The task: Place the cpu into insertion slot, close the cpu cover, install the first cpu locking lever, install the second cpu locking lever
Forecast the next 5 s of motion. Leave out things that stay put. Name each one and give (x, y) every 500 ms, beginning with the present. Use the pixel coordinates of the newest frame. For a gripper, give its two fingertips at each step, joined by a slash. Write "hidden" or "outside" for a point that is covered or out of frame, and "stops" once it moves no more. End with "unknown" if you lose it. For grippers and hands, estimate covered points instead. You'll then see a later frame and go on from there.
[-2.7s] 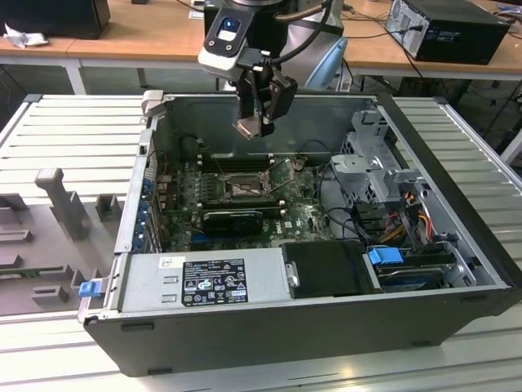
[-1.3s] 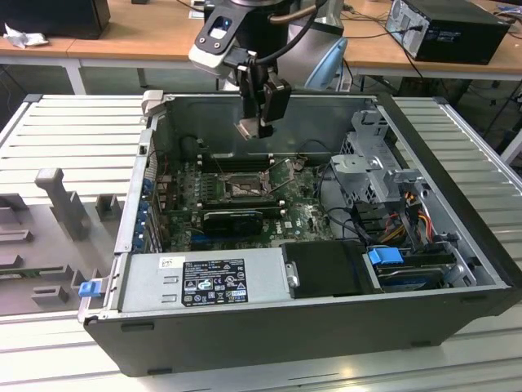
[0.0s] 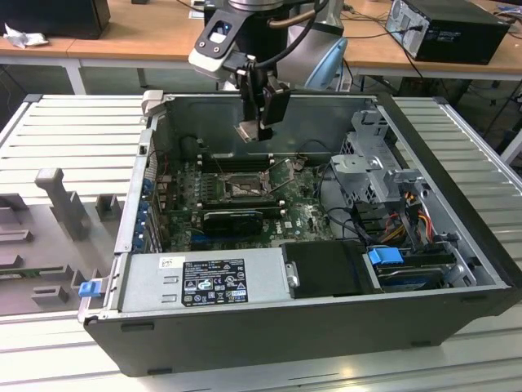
square silver CPU chip: (254, 130) (255, 130) (255, 131) (255, 132) (255, 132) (256, 135) (256, 137) (256, 139) (256, 140) stops
gripper: (263, 139)/(251, 123) (263, 140)/(252, 123) (262, 140)/(253, 124) (261, 141)/(255, 124) (260, 142)/(256, 125) (259, 143)/(257, 126) (259, 147)/(257, 129) (259, 149)/(257, 131) (258, 150)/(256, 133) stops

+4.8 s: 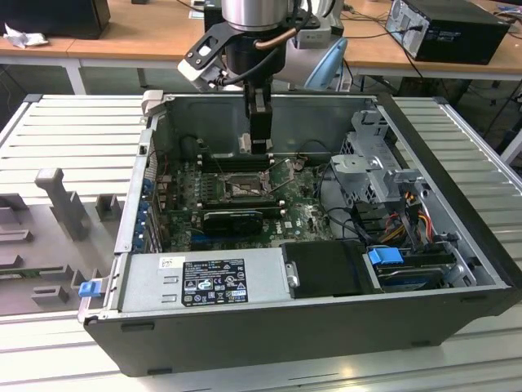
square silver CPU chip: (255, 143) (255, 145) (255, 146) (255, 148) (255, 151) (255, 154) (255, 157) (255, 159) (254, 162) (253, 166) (250, 172)
gripper: (258, 153)/(256, 136) (258, 155)/(256, 138) (258, 157)/(256, 139) (258, 159)/(256, 141) (258, 161)/(256, 144) (258, 164)/(256, 146) (258, 170)/(255, 152) (257, 171)/(254, 154) (256, 173)/(254, 156) (255, 176)/(253, 159) (251, 182)/(249, 165)

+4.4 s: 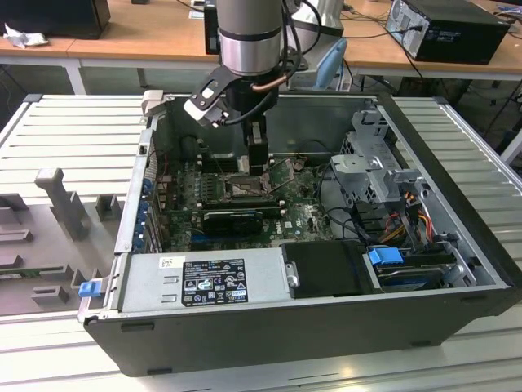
square silver CPU chip: (254, 165) (251, 171) (249, 175) (247, 178) (247, 179) (246, 180) stops
gripper: (256, 175)/(253, 158) (252, 181)/(249, 164) (249, 184)/(247, 167) (248, 187)/(246, 171) (248, 191)/(246, 174) (248, 192)/(245, 175) stops

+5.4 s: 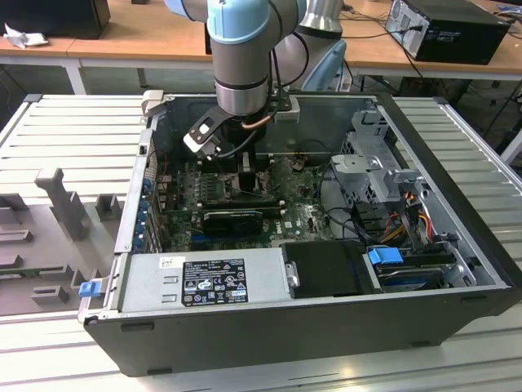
gripper: (247, 195)/(246, 179) (247, 194)/(246, 178) (247, 195)/(246, 178) (247, 195)/(246, 179) (247, 195)/(246, 179) (247, 196)/(246, 177) (247, 192)/(246, 173) (247, 187)/(247, 175) (247, 181)/(247, 179) (247, 178)/(247, 178) (247, 176)/(247, 176)

